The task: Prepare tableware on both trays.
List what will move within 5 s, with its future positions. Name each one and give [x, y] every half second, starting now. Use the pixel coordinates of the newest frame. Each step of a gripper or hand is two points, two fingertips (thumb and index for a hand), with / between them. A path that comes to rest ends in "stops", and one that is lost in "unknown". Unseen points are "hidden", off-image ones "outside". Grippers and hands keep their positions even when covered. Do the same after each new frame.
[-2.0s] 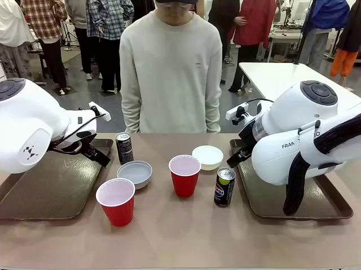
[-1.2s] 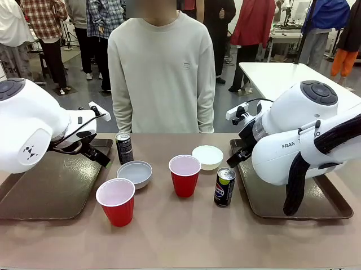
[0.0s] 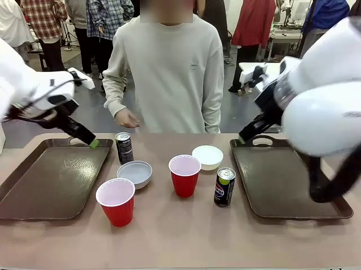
red plastic cup: [184, 175] [184, 175] [184, 175] [184, 175] [184, 175] [184, 175] [184, 175] [184, 175] [184, 175] [184, 175] [180, 152]
hand on the left: [139, 121]/[139, 125] [177, 110]/[184, 123] [158, 123]/[160, 129] outside outside outside outside outside outside outside outside
robot's left gripper: [96, 145]/[76, 133] [79, 171]/[63, 160] [67, 148]/[61, 147] outside/[9, 166] outside outside outside outside outside outside outside
robot's right gripper: [263, 128]/[241, 141] [277, 163]/[254, 176] [288, 152]/[276, 152] outside outside outside outside stops

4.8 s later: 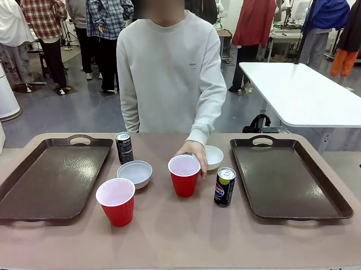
red plastic cup: [184, 175] [173, 116] [175, 83] [202, 93] [290, 143] [291, 149] stops
light gray bowl: [135, 175] [135, 175] [135, 175] [135, 175] [135, 175] [135, 175] [135, 175] [135, 176] [128, 172] [89, 162] [49, 155]
hand on the right: [174, 158]/[204, 178] [180, 108]/[172, 125] [190, 79]/[164, 94] [215, 89]/[204, 100] [276, 136]/[299, 134] [279, 126]/[292, 120] outside outside outside outside outside
robot's left gripper: outside [53, 111]/[25, 107] [97, 134]/[70, 123] [97, 135]/[71, 125] [124, 154]/[100, 150] [133, 172]/[113, 168] [123, 175]/[116, 174] [123, 179]/[119, 178] [118, 174]/[117, 174] [46, 153]/[45, 153] [36, 155]/[34, 155]

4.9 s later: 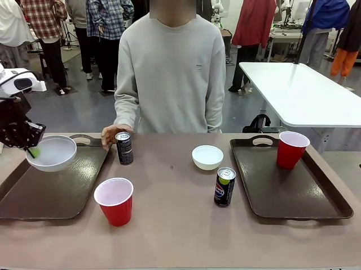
light gray bowl: [51, 153] [41, 162] [32, 170] [27, 178] [41, 180] [56, 182] [65, 183] stops
black soda can: [125, 148] [104, 149] [84, 150] [67, 150] stops
hand on the left: [133, 132]/[107, 148] [111, 137]/[88, 149] [90, 143]/[70, 149] [73, 148]/[55, 149] outside outside outside outside outside outside outside
robot's left gripper: [36, 156]/[35, 156] [31, 157]/[29, 157] [29, 171]/[27, 172] outside [6, 180]/[4, 180] [41, 174]/[39, 174] [57, 186]/[46, 186] [53, 181]/[32, 180] [40, 166]/[17, 169] outside outside

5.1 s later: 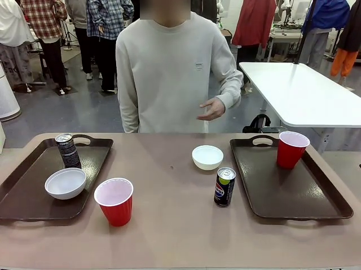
black Pepsi can: [225, 187] [225, 187] [225, 187] [190, 119] [174, 81] [187, 89] [252, 144] [269, 160] stops
hand on the right: [200, 106]/[197, 118] [210, 172]/[243, 187] [212, 186]/[234, 196] [191, 117]/[186, 125] [183, 79]/[164, 86] [195, 88]/[182, 94] [243, 139]/[263, 141] [254, 154]/[276, 150] outside outside outside
robot's right gripper: outside outside outside [358, 166]/[356, 145] [319, 164]/[298, 153] [294, 160]/[271, 150] [303, 159]/[280, 150] [359, 159]/[333, 152] [290, 144]/[264, 138] [252, 108]/[224, 105] [250, 120]/[221, 118]

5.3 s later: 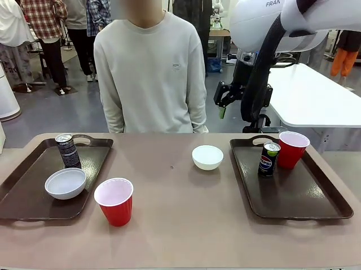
red plastic cup: [115, 201] [115, 201] [115, 201] [115, 201] [115, 201] [117, 197] [126, 174] [156, 76] [157, 64] [111, 115] [91, 139]
white bowl: [208, 157] [208, 157] [208, 157] [208, 157] [208, 157] [206, 158] [213, 161] [258, 170] [284, 178] [279, 176] [274, 178]
hand on the left: outside outside outside outside [138, 182]/[91, 191] [138, 183]/[98, 195] [138, 169]/[115, 180] [142, 89]/[171, 89] [143, 74]/[171, 76] [120, 110]/[101, 113] [100, 130]/[77, 130]
robot's right gripper: [250, 120]/[222, 118] [224, 139]/[199, 138] [229, 146]/[205, 143] [228, 153]/[210, 151] [221, 157]/[216, 156] [219, 157]/[217, 156] [223, 157]/[223, 158] [279, 165]/[278, 165] [303, 176]/[302, 176] [298, 174]/[297, 174] [290, 179]/[289, 179]

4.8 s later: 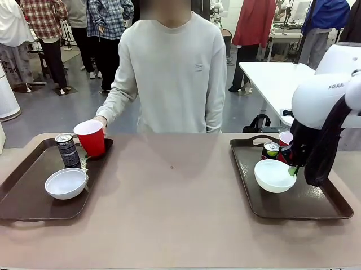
white bowl: [275, 175] [273, 183] [272, 187] stops
hand on the left: [105, 134]/[78, 135] [91, 123]/[75, 123] [82, 116]/[73, 116] outside outside outside outside outside outside outside outside
robot's right gripper: [293, 174]/[292, 174] [291, 182]/[283, 182] [302, 179]/[281, 179] [326, 170]/[302, 171] [341, 161]/[304, 163] [325, 162]/[296, 163] [324, 161]/[326, 150] outside outside outside outside

